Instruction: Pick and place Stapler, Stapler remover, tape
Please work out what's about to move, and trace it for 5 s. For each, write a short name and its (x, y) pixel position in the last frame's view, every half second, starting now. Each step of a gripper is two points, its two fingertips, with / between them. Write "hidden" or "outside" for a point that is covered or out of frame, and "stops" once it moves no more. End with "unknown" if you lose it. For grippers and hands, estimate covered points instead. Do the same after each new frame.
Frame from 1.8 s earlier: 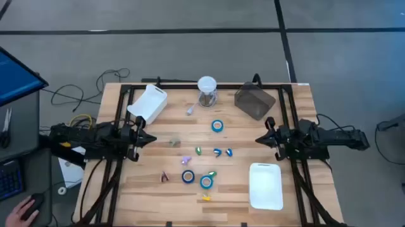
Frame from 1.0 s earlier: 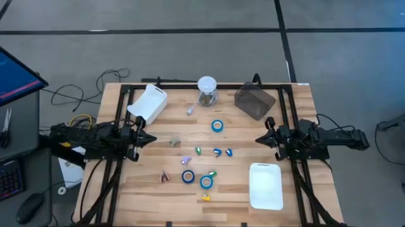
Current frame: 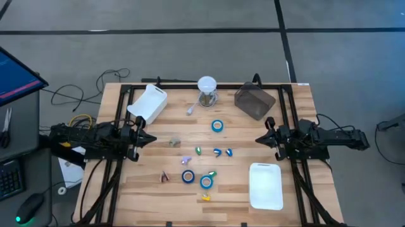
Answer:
robot's left gripper: (157, 138)/(157, 139) (157, 138)/(157, 138) (156, 137)/(156, 137) (155, 137)/(155, 137) (155, 136)/(155, 137) (152, 132)/(151, 132) (155, 127)/(155, 128) (165, 119)/(165, 119) (162, 114)/(162, 114) stops
robot's right gripper: (255, 141)/(255, 141) (255, 141)/(255, 141) (255, 141)/(255, 141) (255, 141)/(255, 141) (255, 141)/(255, 141) (258, 138)/(258, 138) (261, 129)/(261, 129) (250, 124)/(250, 124) (236, 114)/(236, 114) (222, 115)/(223, 115) (213, 122)/(216, 118)

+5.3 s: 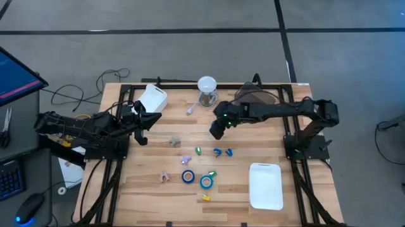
robot's right gripper: (212, 126)/(214, 122) (213, 133)/(216, 129) (213, 133)/(216, 130) (214, 130)/(216, 128) (215, 129)/(215, 129) (213, 132)/(216, 129) (214, 131)/(215, 129) (214, 131)/(215, 129) (213, 128)/(213, 128) (209, 131)/(209, 131) (221, 129)/(221, 129)

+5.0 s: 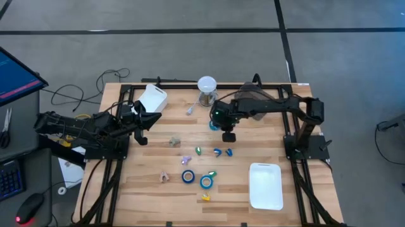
teal tape roll: (215, 125) (215, 125) hidden hidden hidden hidden hidden hidden (242, 111) hidden hidden
robot's right gripper: (221, 129)/(221, 129) (217, 131)/(215, 125) (214, 132)/(212, 127) (215, 128)/(214, 123) (213, 127)/(212, 121) (214, 130)/(213, 125) (211, 122)/(211, 121) (218, 110)/(218, 109) (240, 117)/(241, 116) (253, 139)/(254, 138) (259, 163)/(260, 162)

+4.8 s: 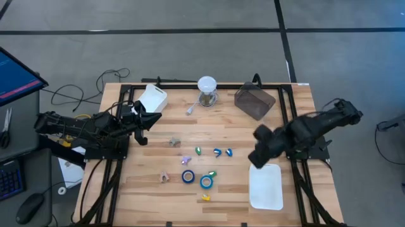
robot's right gripper: (258, 153)/(259, 152) (258, 176)/(259, 175) (260, 191)/(261, 190) (256, 190)/(257, 189) (254, 191)/(256, 189) (252, 190)/(257, 186) (236, 171)/(240, 168) (230, 151)/(237, 146) (227, 144)/(234, 138) (225, 151)/(231, 144) (224, 155)/(230, 148)

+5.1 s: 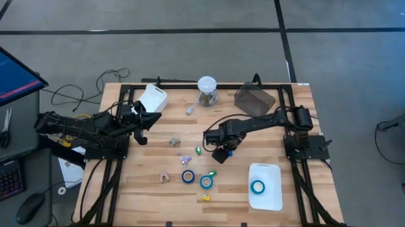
robot's right gripper: (225, 155)/(231, 149) (226, 159)/(231, 152) (222, 159)/(228, 152) (223, 160)/(228, 154) (225, 157)/(226, 155) (223, 151)/(224, 150) (222, 133)/(222, 131) (229, 109)/(230, 107) (244, 89)/(246, 87) (252, 81)/(253, 79) (258, 79)/(259, 78)

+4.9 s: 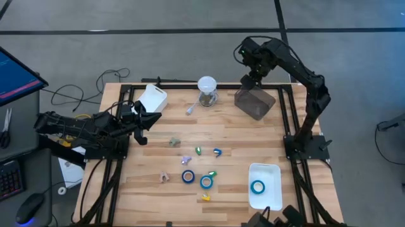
robot's left gripper: (162, 114)/(162, 114) (162, 114)/(162, 114) (162, 114)/(162, 114) (162, 114)/(162, 114) (162, 114)/(162, 114) (162, 114)/(162, 114) (162, 114)/(162, 114) (162, 114)/(162, 114) (163, 115)/(163, 115) (164, 117)/(164, 118) (177, 124)/(177, 124)
robot's right gripper: (256, 78)/(258, 76) (257, 94)/(258, 93) (251, 101)/(252, 100) (251, 103)/(252, 102) (248, 104)/(252, 101) (248, 106)/(253, 102) (245, 106)/(247, 102) (232, 99)/(233, 96) (227, 111)/(228, 108) (231, 112)/(232, 110) (249, 107)/(251, 105)

